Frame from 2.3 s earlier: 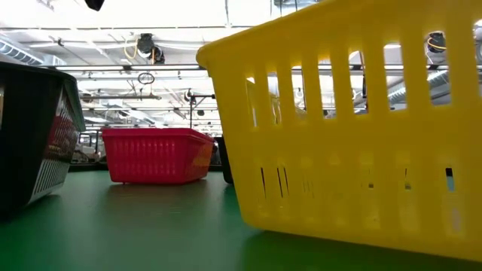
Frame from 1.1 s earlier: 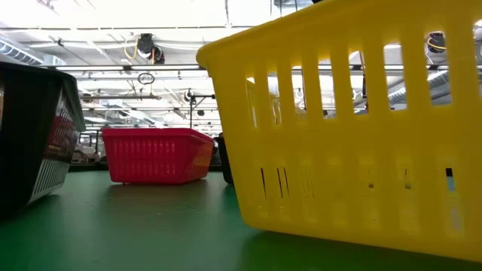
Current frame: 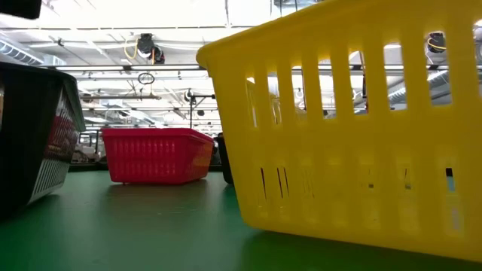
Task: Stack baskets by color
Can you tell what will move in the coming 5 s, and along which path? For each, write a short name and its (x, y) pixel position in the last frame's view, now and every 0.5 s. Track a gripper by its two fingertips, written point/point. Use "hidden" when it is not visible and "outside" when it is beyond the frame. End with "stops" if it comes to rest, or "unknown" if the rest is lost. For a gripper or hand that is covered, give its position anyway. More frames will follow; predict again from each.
black plastic basket: (32, 137) (36, 139) (45, 138) (58, 90) (92, 3) (152, 1) (183, 4) (200, 8) (206, 5) (206, 7) (206, 11)
robot's right gripper: outside outside outside outside outside outside outside (221, 8)/(236, 19) (225, 12)/(238, 27) (231, 16)/(233, 18) (232, 18)/(233, 18)

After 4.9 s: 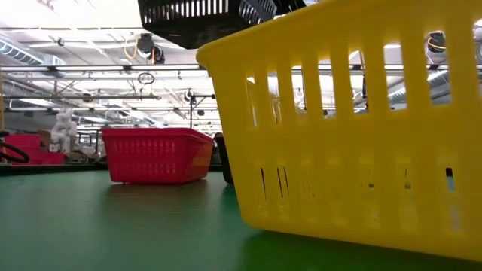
black plastic basket: (206, 10) (205, 14) (210, 7) (222, 0) (232, 0) (241, 22) (249, 66) (257, 96) (260, 110) (260, 116) (259, 125)
robot's right gripper: (233, 18)/(233, 19) (231, 15)/(232, 15) (239, 4)/(239, 4) outside outside (266, 12)/(266, 13) (274, 47)/(274, 47) (287, 78)/(287, 79) (287, 95)/(287, 95) (287, 101)/(287, 101) (288, 109)/(289, 110)

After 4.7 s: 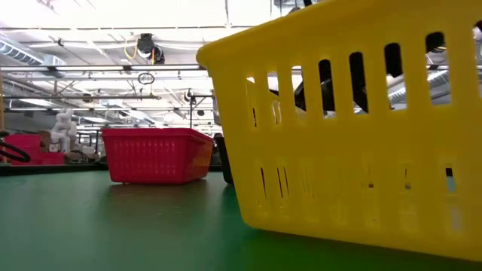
black plastic basket: (260, 119) (258, 129) (261, 140) (261, 142) (261, 142) (261, 142) (260, 140) (259, 136) (263, 143) (265, 147) (267, 149)
robot's right gripper: (288, 105)/(288, 105) (286, 109)/(290, 113) (281, 108)/(293, 118) (257, 73)/(264, 84) (258, 87)/(258, 93) (243, 107)/(244, 110) (239, 101)/(239, 101) (238, 89)/(238, 89) (248, 91)/(248, 92) (248, 108)/(248, 108) (236, 98)/(238, 101)

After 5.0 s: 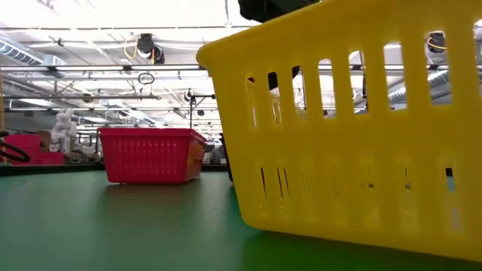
robot's right gripper: (236, 98)/(238, 101) (247, 117)/(248, 117) (235, 137)/(235, 137) (232, 156)/(232, 156) (228, 154)/(228, 154) (235, 122)/(235, 122) (281, 49)/(280, 50) outside outside outside outside

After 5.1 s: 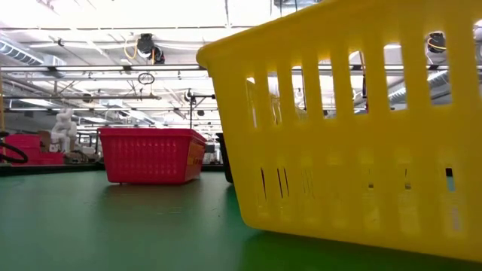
yellow plastic basket: (355, 126) (355, 126) (355, 126) (355, 126) (355, 126) (355, 126) (367, 117) (387, 106) (392, 73) (383, 50) (374, 48)
robot's left gripper: outside outside outside outside (276, 45)/(222, 64) (294, 69)/(239, 102) (276, 92)/(252, 107) (287, 87)/(282, 91) (294, 5)/(291, 7) outside (308, 14)/(307, 15)
robot's right gripper: outside (342, 1)/(342, 2) (344, 7)/(343, 8) (345, 8)/(344, 9) (346, 12)/(345, 13) (346, 14)/(346, 16) (346, 15)/(346, 16) (347, 18)/(347, 18) (347, 18)/(347, 18) (346, 19)/(346, 20) (339, 26)/(340, 35)

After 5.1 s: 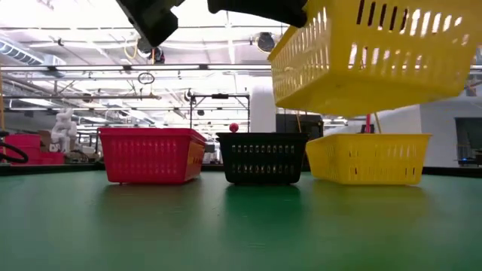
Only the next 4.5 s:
yellow plastic basket: (372, 47) (355, 48) (355, 45) (346, 51) (352, 68) (359, 22) hidden (343, 0) (351, 56) (360, 103)
robot's left gripper: (308, 18)/(307, 18) (305, 24)/(304, 24) (306, 22)/(305, 23) (310, 18)/(310, 18) (317, 6)/(305, 23) outside outside outside outside outside
robot's right gripper: (340, 19)/(342, 31) (366, 36)/(371, 53) (354, 55)/(359, 71) (347, 66)/(349, 70) (344, 70)/(345, 71) (338, 30)/(338, 31) outside outside (366, 72)/(366, 72) (363, 100)/(364, 100)

